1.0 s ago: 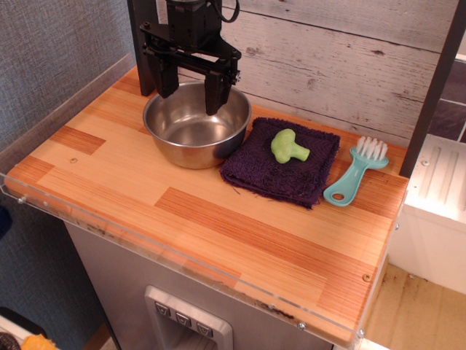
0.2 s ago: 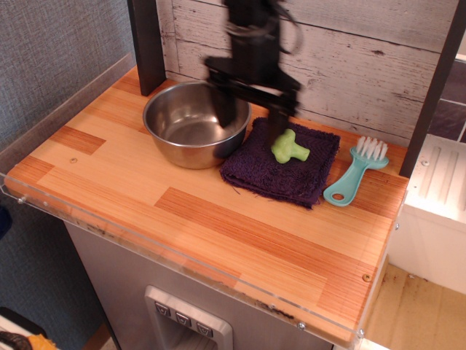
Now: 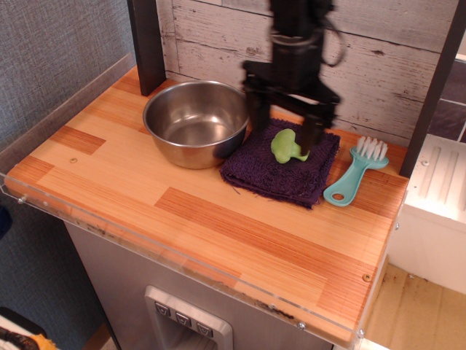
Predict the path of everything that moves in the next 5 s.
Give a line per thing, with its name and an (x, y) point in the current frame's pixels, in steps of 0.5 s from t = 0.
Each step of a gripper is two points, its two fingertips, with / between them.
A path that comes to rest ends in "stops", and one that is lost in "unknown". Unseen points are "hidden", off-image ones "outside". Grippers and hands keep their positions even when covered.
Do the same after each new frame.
teal brush: (357, 169) (357, 169) (357, 169) (357, 171) (352, 175) (311, 129) (196, 91) (103, 79) (45, 96) (78, 111) (84, 130)
black robot gripper: (258, 132)/(304, 153) (308, 142)/(353, 167) (335, 153)/(379, 180) (336, 172)/(373, 194) (336, 184)/(357, 197) (299, 138)/(320, 147) (183, 98)/(206, 104) (89, 85)/(109, 91) (31, 104)/(51, 111) (65, 118)/(83, 126) (52, 125)/(86, 133)

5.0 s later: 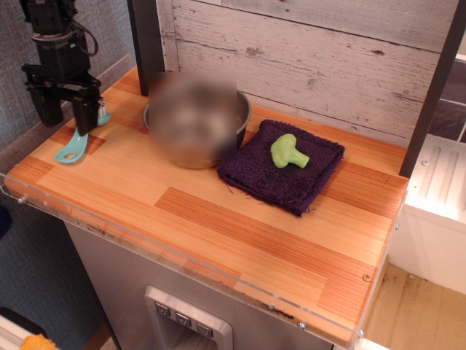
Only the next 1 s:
black robot gripper: (52, 125)/(86, 133) (75, 105)/(115, 120) (88, 93)/(127, 110)

